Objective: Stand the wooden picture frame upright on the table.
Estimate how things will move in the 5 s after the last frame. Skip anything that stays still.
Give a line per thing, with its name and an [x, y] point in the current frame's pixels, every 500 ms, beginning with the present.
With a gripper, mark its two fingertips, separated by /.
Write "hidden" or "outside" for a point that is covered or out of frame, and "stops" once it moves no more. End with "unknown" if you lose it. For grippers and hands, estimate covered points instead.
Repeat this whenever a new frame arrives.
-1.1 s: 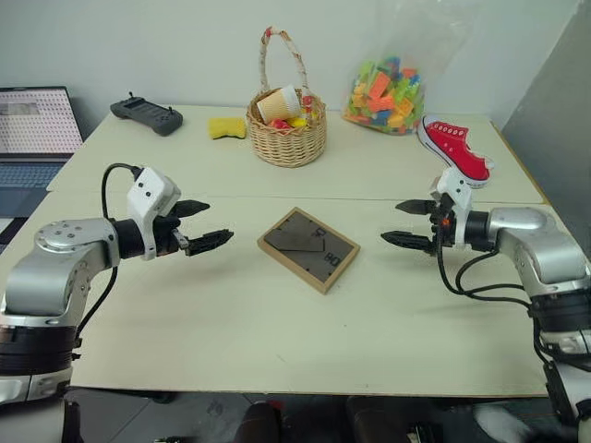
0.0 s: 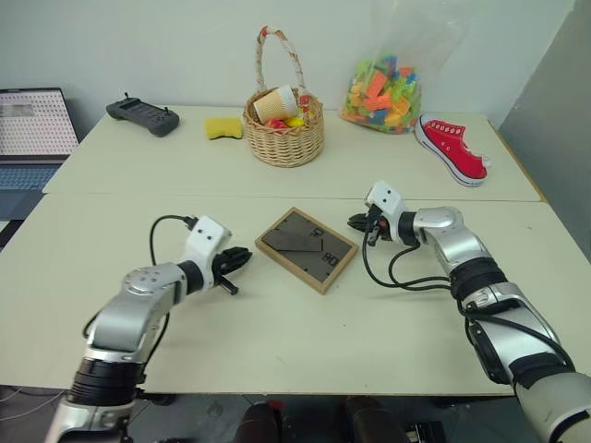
wooden picture frame: [307, 249] [313, 259] [315, 267] [308, 268] [296, 267] [302, 247] [308, 226] [306, 221] [310, 227] [312, 236] [315, 232]
left gripper: [252, 254]/[248, 249] [277, 272]/[273, 269] [288, 283]/[284, 280] [292, 288]/[288, 289] [301, 287]/[295, 293] [304, 272]/[298, 278] [307, 258]/[301, 263] [305, 255]/[298, 260] [305, 264]/[299, 269] [305, 268]/[300, 274] [308, 263]/[302, 271]
right gripper: [347, 223]/[349, 219] [347, 253]/[349, 249] [348, 271]/[350, 268] [338, 271]/[340, 268] [328, 270]/[330, 267] [327, 239]/[331, 233] [326, 207]/[332, 199] [294, 218]/[314, 197] [311, 243]/[322, 215] [364, 238]/[375, 199] [364, 230]/[373, 190]

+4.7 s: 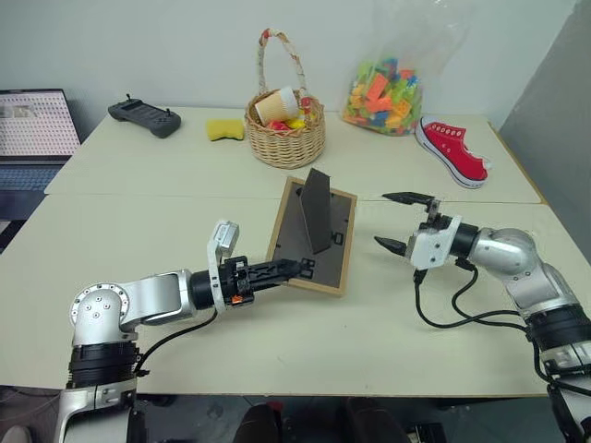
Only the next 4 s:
wooden picture frame: [312, 235] [317, 230] [322, 226] [328, 227] [329, 225] [324, 210] [313, 207] stops
left gripper: [305, 266]/[299, 272] [310, 261]/[304, 269] [316, 258]/[309, 267] [322, 260]/[315, 268] [317, 260]/[310, 267] [281, 247]/[275, 251] [267, 252]/[246, 245] [267, 258]/[236, 242] [265, 252]/[235, 238]
right gripper: [374, 237]/[381, 196] [357, 225]/[367, 186] [349, 220]/[356, 185] [351, 221]/[350, 191] [347, 211]/[344, 196] [339, 211]/[338, 195] [319, 225]/[324, 214] [311, 238]/[324, 224] [322, 243]/[338, 222]

